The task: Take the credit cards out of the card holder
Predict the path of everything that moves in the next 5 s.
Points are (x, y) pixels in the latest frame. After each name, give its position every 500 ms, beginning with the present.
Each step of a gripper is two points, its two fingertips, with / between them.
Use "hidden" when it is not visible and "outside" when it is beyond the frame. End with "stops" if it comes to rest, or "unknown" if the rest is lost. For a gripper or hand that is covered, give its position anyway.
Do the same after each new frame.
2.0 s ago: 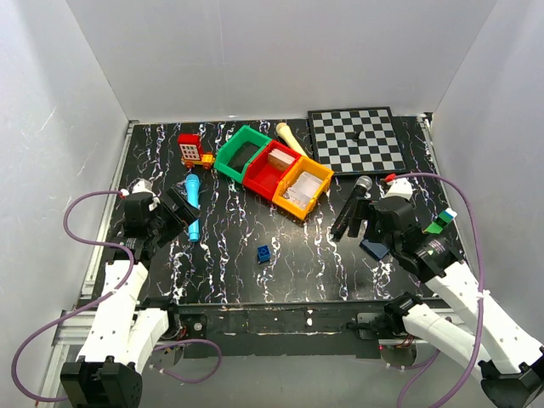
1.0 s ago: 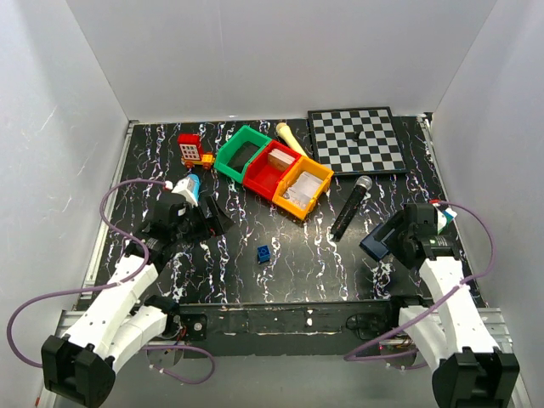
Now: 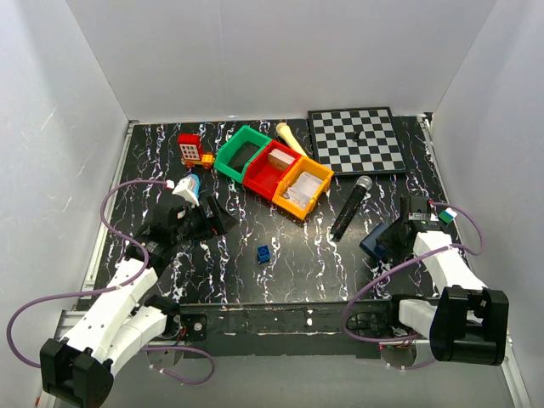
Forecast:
navy blue card holder: (379, 241) (379, 241) (376, 238) (366, 244) (351, 251) (327, 258) (301, 256) (293, 255) stops
small blue toy brick: (264, 253) (264, 253) (264, 253) (264, 253) (264, 253) (264, 253) (264, 253) (261, 252) (257, 250) (252, 248) (247, 246)
robot's left gripper: (218, 226)/(237, 221) (218, 227)/(238, 222) (218, 228)/(237, 223) (218, 228)/(237, 223) (219, 232)/(238, 226) (221, 235)/(240, 229) (231, 244)/(250, 240) (241, 251)/(261, 247) (259, 254)/(280, 254) (269, 257)/(288, 259) (258, 257)/(279, 259)
robot's right gripper: (379, 243)/(388, 253) (376, 243)/(389, 256) (379, 246)/(381, 249) (376, 251)/(376, 251) (355, 267)/(355, 267) (334, 273)/(334, 273) (310, 265)/(310, 265) (305, 258)/(313, 259) (309, 253)/(322, 255) stops

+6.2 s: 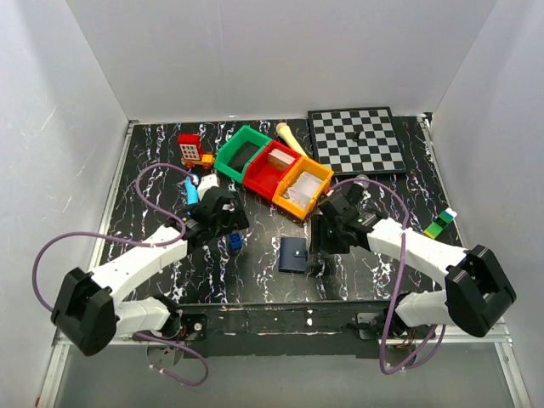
robot's left gripper: (219, 227)/(246, 220) (271, 252)/(285, 252) (270, 256)/(283, 256) (267, 257)/(285, 257) (271, 256)/(286, 256) (277, 255)/(286, 255) (279, 256)/(286, 256) (281, 257)/(285, 257) (280, 256)/(285, 256) (276, 260)/(283, 260) (281, 260)/(286, 260)
robot's right gripper: (310, 250)/(328, 251) (306, 258)/(319, 259) (299, 259)/(309, 259) (298, 258)/(313, 258) (301, 251)/(315, 254) (297, 251)/(310, 255) (298, 258)/(309, 263) (298, 262)/(303, 264) (301, 264)/(301, 264) (299, 263)/(305, 265) (297, 263)/(307, 267)

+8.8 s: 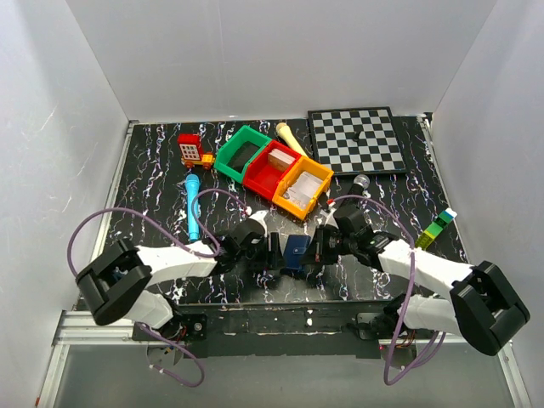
navy blue card holder: (296, 253) (292, 247) (285, 254) (283, 256) (280, 245) (278, 226) (279, 225) (281, 227) stops
robot's left gripper: (271, 263)/(285, 264) (258, 241)/(274, 244) (270, 239)/(276, 249) (275, 246)/(276, 250) (275, 238)/(276, 239) (270, 216)/(271, 215) (273, 217)/(274, 217) (276, 220)/(278, 219) stops
robot's right gripper: (300, 260)/(300, 260) (299, 257)/(299, 257) (297, 263)/(297, 263) (297, 264)/(297, 264) (296, 250)/(304, 244) (297, 228)/(312, 219) (286, 222)/(306, 212) (281, 225)/(297, 216) (281, 224)/(293, 217) (282, 224)/(290, 219) (282, 225)/(287, 222)

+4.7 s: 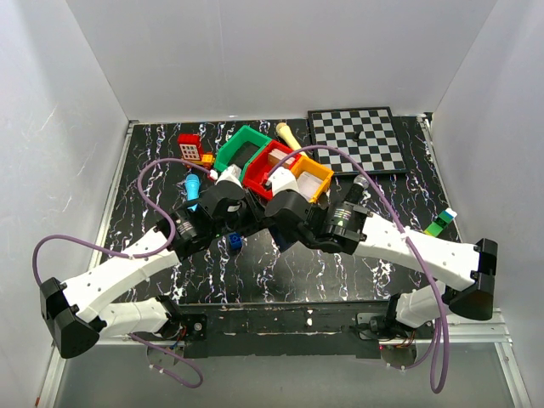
robot's right gripper: (282, 224)/(288, 220) (282, 225)/(286, 223) (284, 225)/(284, 225) (284, 224)/(284, 224) (285, 224)/(285, 224) (301, 224)/(301, 224) (286, 230)/(298, 224) (275, 229)/(288, 221) (276, 227)/(281, 224) stops

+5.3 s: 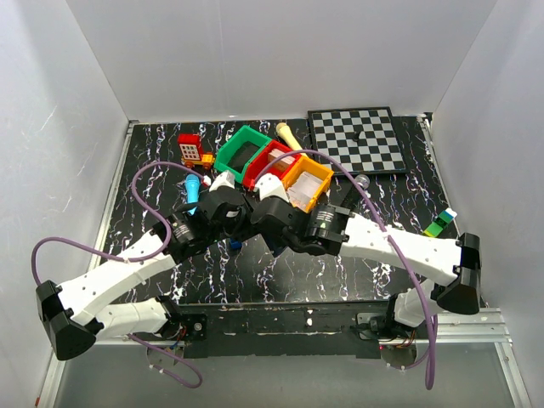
navy blue card holder: (275, 233) (275, 232) (273, 231) (272, 233) (276, 237) (278, 238) (275, 239) (272, 242) stops
robot's left gripper: (267, 226)/(268, 226) (267, 224)/(268, 223) (264, 224)/(266, 224) (268, 225)/(269, 225) (270, 235)/(270, 235) (273, 229)/(273, 229) (269, 227)/(268, 228) (267, 231)/(266, 232) (264, 235)/(264, 236) stops
robot's right gripper: (279, 228)/(279, 228) (293, 228)/(293, 228) (301, 224)/(310, 221) (277, 242)/(283, 237) (300, 229)/(305, 227) (304, 231)/(315, 221) (298, 233)/(306, 222) (290, 224)/(297, 216) (287, 224)/(291, 218) (287, 232)/(290, 225) (284, 238)/(286, 231)

